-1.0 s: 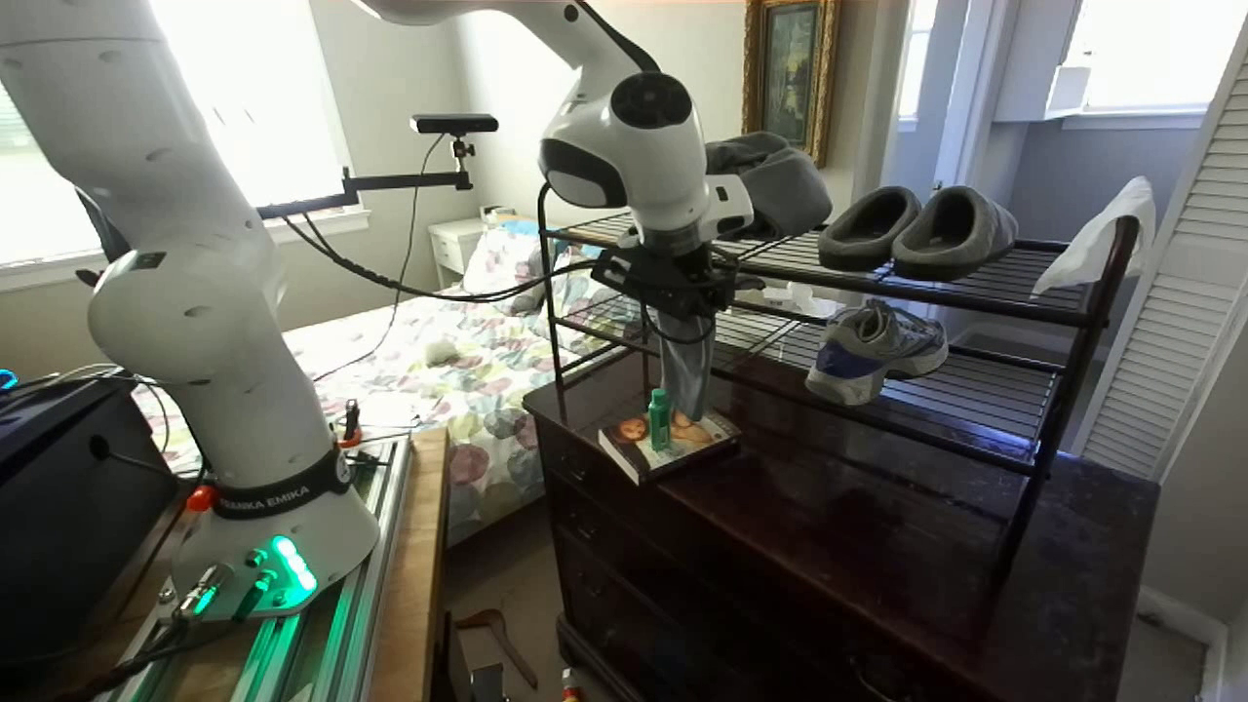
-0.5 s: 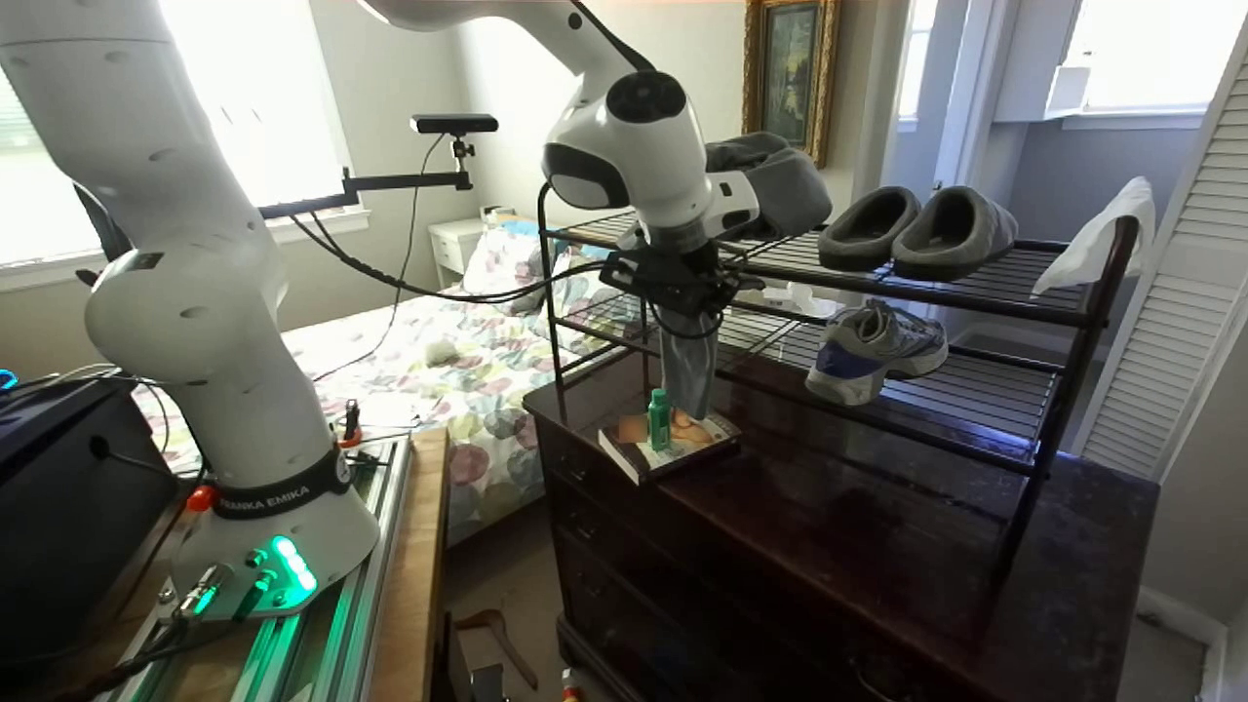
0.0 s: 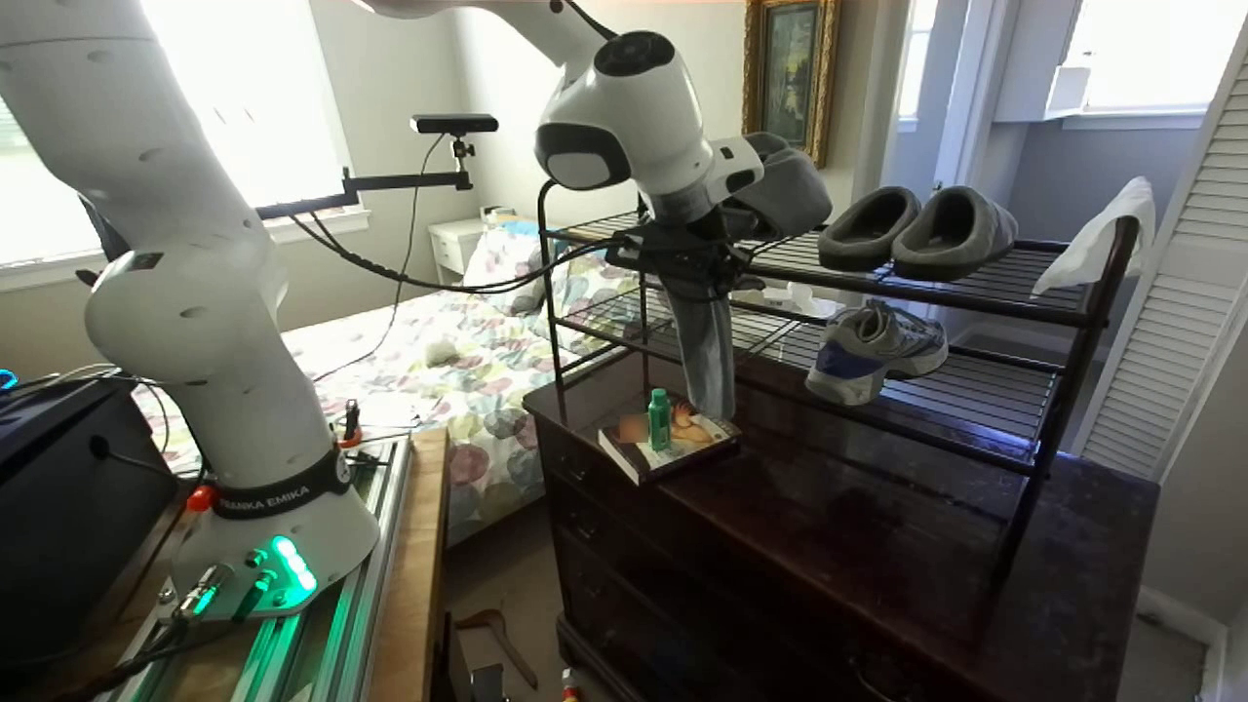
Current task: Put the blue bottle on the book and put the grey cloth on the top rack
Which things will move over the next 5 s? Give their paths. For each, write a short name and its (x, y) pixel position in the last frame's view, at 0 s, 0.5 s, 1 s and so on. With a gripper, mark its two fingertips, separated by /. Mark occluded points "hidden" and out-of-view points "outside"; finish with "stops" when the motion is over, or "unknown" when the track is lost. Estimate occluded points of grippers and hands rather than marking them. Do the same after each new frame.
grey cloth: (700, 339) (707, 299) (720, 252) (723, 237) (725, 221) (723, 211) (721, 202) (722, 200) stops
gripper: (721, 296)/(719, 296) (730, 264)/(729, 264) (749, 209)/(748, 209) (753, 193)/(752, 193) (758, 173)/(756, 174) (769, 145)/(767, 146) (749, 129)/(748, 130) (737, 149)/(735, 149) (765, 170)/(736, 173) (772, 131)/(716, 137) (777, 134)/(723, 135)

